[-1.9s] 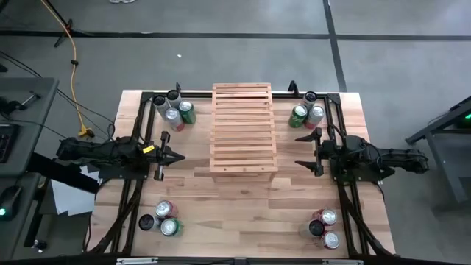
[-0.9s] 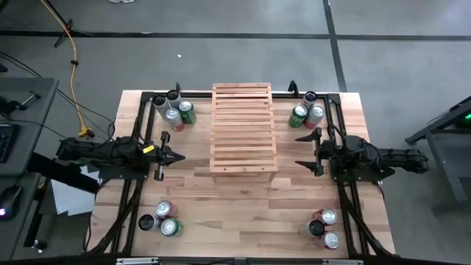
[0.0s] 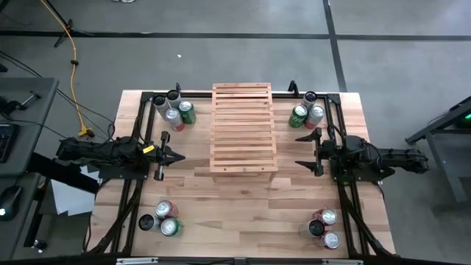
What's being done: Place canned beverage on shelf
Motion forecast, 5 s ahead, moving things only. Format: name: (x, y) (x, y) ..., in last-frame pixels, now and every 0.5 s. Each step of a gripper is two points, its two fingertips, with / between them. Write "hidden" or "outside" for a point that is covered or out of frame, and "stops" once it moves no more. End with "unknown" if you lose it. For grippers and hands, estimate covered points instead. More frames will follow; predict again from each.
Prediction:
robot's right gripper: (295, 161)/(294, 141) (295, 161)/(294, 141) (295, 161)/(294, 141) (295, 161)/(294, 141) (295, 161)/(294, 141) (295, 161)/(294, 141) (295, 161)/(294, 141) (295, 161)/(294, 141) (311, 148)/(306, 129) (296, 133)/(299, 116) (275, 119)/(287, 103)

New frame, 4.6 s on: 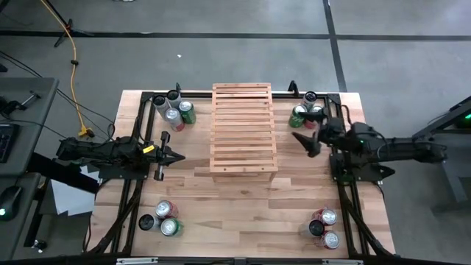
tall silver can with black top: (308, 102) (308, 102) hidden (308, 102) (308, 102) (308, 102) (306, 97) (303, 89) (284, 85) (261, 83) (247, 82)
robot's right gripper: (290, 132)/(295, 113) (281, 105)/(298, 95) (302, 96)/(322, 97) (304, 94)/(323, 96) (301, 95)/(319, 97) (300, 96)/(318, 98) (304, 96)/(315, 97) (303, 81)/(315, 81) (277, 66)/(289, 62) (234, 76)/(244, 67) (227, 76)/(236, 68)

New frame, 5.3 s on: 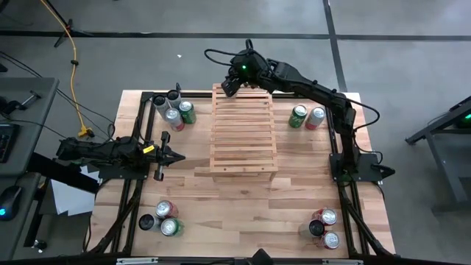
robot's right gripper: (227, 77)/(237, 70) (226, 79)/(236, 71) (223, 78)/(234, 69) (221, 74)/(232, 65) (222, 72)/(234, 61) (221, 66)/(236, 52) (246, 86)/(260, 69) (261, 95)/(276, 81) (248, 98)/(259, 87) (245, 89)/(245, 88) (243, 88)/(243, 88)

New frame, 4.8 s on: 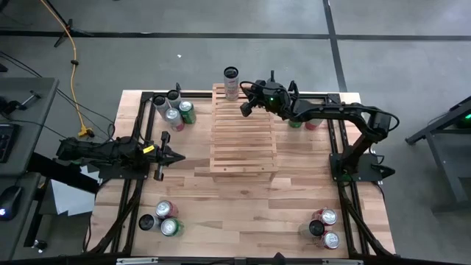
tall silver can with black top: (232, 84) (232, 84) (231, 84) (226, 84) (219, 83) stops
robot's right gripper: (243, 89)/(243, 89) (240, 89)/(240, 89) (239, 89)/(239, 89) (236, 89)/(236, 89) (227, 91)/(227, 91) (237, 92)/(237, 92) (271, 106)/(271, 106) (274, 115)/(274, 115) (271, 123)/(271, 123) stops

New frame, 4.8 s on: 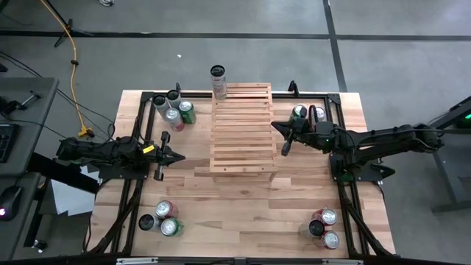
robot's left gripper: (185, 158)/(185, 158) (185, 158)/(185, 158) (185, 158)/(185, 158) (185, 158)/(185, 158) (185, 158)/(185, 158) (185, 150)/(185, 152) (181, 137)/(181, 149) (172, 103)/(182, 113) (175, 88)/(187, 96) (168, 87)/(179, 92) (169, 89)/(180, 93)

